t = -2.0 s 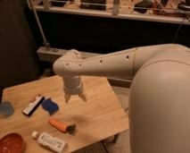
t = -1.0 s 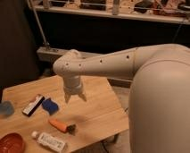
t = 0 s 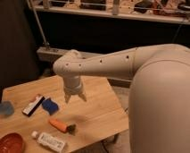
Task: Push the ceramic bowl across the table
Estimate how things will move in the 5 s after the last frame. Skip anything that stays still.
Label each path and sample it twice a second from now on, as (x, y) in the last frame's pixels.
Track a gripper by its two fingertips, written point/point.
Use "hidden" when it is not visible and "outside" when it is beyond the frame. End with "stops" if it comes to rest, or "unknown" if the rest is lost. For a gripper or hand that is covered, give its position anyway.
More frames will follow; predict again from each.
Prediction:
robot's right gripper: (66, 100)/(85, 99) (66, 100)/(85, 98) (66, 100)/(85, 98) (66, 100)/(85, 98) (66, 100)/(85, 98) (63, 101)/(81, 96) (53, 109)/(70, 101) (37, 122)/(54, 110) (32, 124)/(48, 110) (28, 127)/(43, 113) (24, 132)/(38, 116)

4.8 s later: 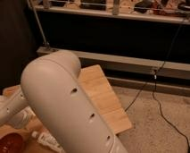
red-brown ceramic bowl: (10, 145) (10, 145) (9, 146) (7, 148) (5, 149) (2, 151) hidden hidden hidden hidden hidden
robot's right gripper: (25, 130)/(40, 115) (23, 133)/(37, 117) (21, 134)/(36, 119) (17, 138)/(33, 122) (16, 142)/(31, 124) (12, 146)/(28, 128) outside/(23, 133) outside/(20, 136) (7, 151)/(22, 132) (8, 151)/(22, 131) outside/(15, 140)

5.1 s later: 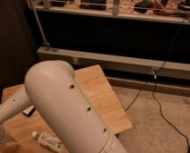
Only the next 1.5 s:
robot's right gripper: outside/(12, 142) outside/(3, 146) outside/(19, 137) (7, 141)/(24, 125)

